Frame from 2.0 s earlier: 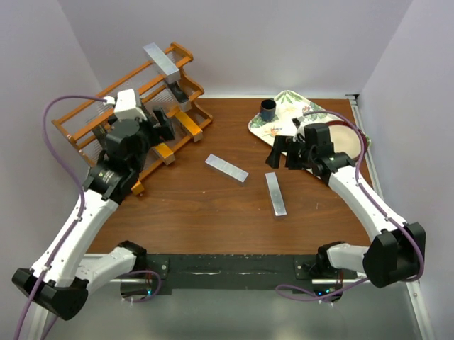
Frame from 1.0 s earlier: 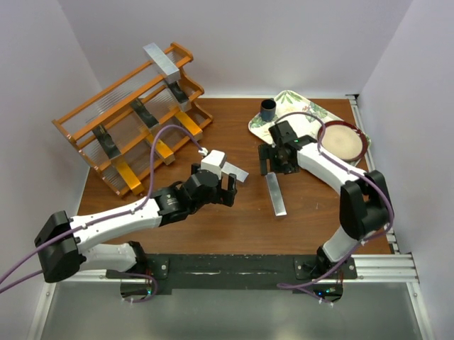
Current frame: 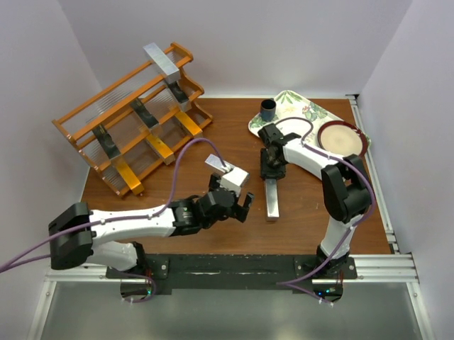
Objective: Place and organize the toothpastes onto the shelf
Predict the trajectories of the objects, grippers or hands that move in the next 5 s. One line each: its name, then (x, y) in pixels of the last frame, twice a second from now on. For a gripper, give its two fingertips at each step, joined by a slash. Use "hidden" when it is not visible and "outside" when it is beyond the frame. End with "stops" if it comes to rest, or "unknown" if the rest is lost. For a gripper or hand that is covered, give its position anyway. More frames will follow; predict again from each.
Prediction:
silver toothpaste box: (271, 198) (266, 193) (262, 188) (259, 188) (250, 189) (236, 183) (191, 140) (145, 97) (129, 75) (128, 83) (126, 82)
robot's left gripper: (228, 190)/(250, 203) (257, 195)/(279, 212) (257, 199)/(274, 213) (253, 201)/(261, 207) (249, 202)/(256, 208) (235, 188)/(245, 193) (202, 154)/(215, 157) (145, 112)/(161, 110) (124, 86)/(138, 82) (125, 88)/(137, 84) (123, 87)/(134, 83)
robot's right gripper: (265, 178)/(274, 179) (264, 170)/(273, 173) (258, 171)/(266, 175) (256, 172)/(264, 176) (249, 165)/(268, 174) (264, 146)/(285, 153) (286, 140)/(311, 147) (286, 148)/(312, 153) (285, 151)/(311, 155) (282, 152)/(307, 155) (279, 154)/(304, 156)

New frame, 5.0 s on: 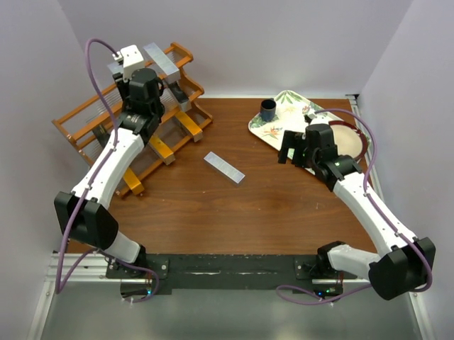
robot's left gripper: (123, 87)/(134, 83) (125, 89)/(136, 85) (124, 90)/(135, 85) (126, 94)/(137, 89) (128, 96)/(138, 91) (131, 98)/(143, 92) (126, 102)/(151, 91) (107, 99)/(138, 89) (116, 134)/(149, 136) (101, 149)/(134, 147) (94, 152)/(126, 147)
robot's right gripper: (279, 154)/(304, 156) (278, 154)/(303, 157) (277, 155)/(302, 157) (277, 156)/(301, 158) (277, 156)/(301, 158) (277, 156)/(301, 158) (276, 156)/(300, 158) (261, 163)/(282, 161) (222, 163)/(241, 153) (209, 173)/(225, 160) (213, 168)/(221, 162)

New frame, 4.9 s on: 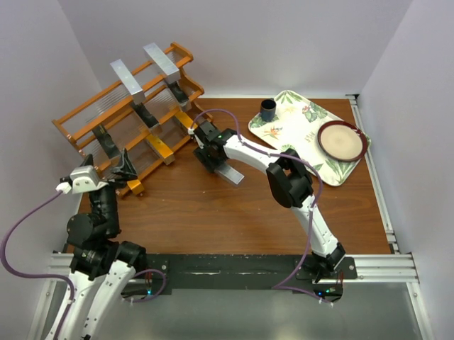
silver toothpaste box: (223, 169) (241, 168) (253, 163) (254, 166) (253, 168) (252, 169) (250, 171) (242, 155) (231, 129) (170, 83) (100, 85)
robot's left gripper: (92, 153)/(124, 147) (132, 145)/(161, 149) (188, 155)/(209, 166) (225, 173)/(246, 185) (232, 176)/(254, 182) (241, 179)/(252, 182) (241, 181)/(252, 184) (233, 179)/(244, 182) (222, 143)/(234, 147) (162, 96)/(177, 95) (96, 96)/(110, 91)
robot's right gripper: (212, 169)/(221, 161) (225, 169)/(234, 165) (247, 151)/(257, 153) (253, 152)/(261, 157) (250, 155)/(257, 160) (249, 154)/(255, 160) (246, 149)/(260, 160) (264, 141)/(283, 150) (287, 143)/(310, 152) (290, 148)/(315, 155) (290, 151)/(315, 157)

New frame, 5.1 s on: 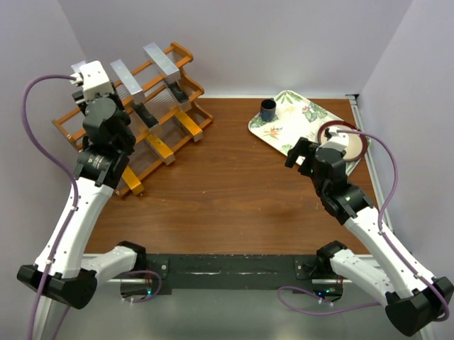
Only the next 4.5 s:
silver toothpaste box: (89, 86) (82, 95) (83, 101) (84, 104) stops
robot's left gripper: (90, 98)/(104, 93) (78, 110)/(90, 104) (80, 115)/(91, 110) (83, 118)/(94, 112) (84, 118)/(97, 111) (82, 120)/(106, 108) (74, 121)/(109, 111) (47, 164)/(84, 154) (53, 167)/(89, 156) (48, 171)/(84, 159)
robot's right gripper: (290, 151)/(315, 158) (287, 155)/(312, 161) (283, 158)/(308, 162) (283, 158)/(308, 163) (283, 158)/(308, 163) (283, 158)/(308, 163) (288, 157)/(313, 162) (304, 156)/(331, 163) (316, 158)/(344, 164) (317, 157)/(345, 164)

